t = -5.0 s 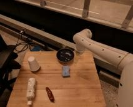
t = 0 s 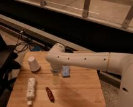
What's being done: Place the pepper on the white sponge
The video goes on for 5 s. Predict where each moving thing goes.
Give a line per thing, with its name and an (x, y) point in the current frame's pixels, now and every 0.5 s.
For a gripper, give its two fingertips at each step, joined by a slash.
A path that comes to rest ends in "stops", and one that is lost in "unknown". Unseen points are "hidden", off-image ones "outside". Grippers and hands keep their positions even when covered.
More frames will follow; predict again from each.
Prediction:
robot's right gripper: (56, 84)/(58, 69) (53, 86)/(54, 71) (51, 88)/(52, 73) (49, 90)/(50, 75) (48, 93)/(49, 77) (47, 94)/(49, 78) (47, 95)/(48, 80) (46, 96)/(47, 81) (45, 98)/(47, 82) (47, 96)/(52, 82) (49, 97)/(56, 84)

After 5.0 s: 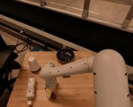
dark red pepper: (51, 94) (52, 92) (53, 90) (54, 87) (55, 85) (56, 83) (57, 80) (58, 78) (59, 76) (60, 73) (61, 71)
robot's right gripper: (49, 97)/(56, 84) (50, 94)/(55, 84) (51, 92)/(55, 85) (53, 83)/(53, 82) (56, 78)/(56, 77) (58, 75)/(59, 75) (61, 75)/(62, 74) (62, 74)/(63, 73) (62, 73)/(63, 72) (61, 74)/(63, 70) (61, 73)/(63, 70)

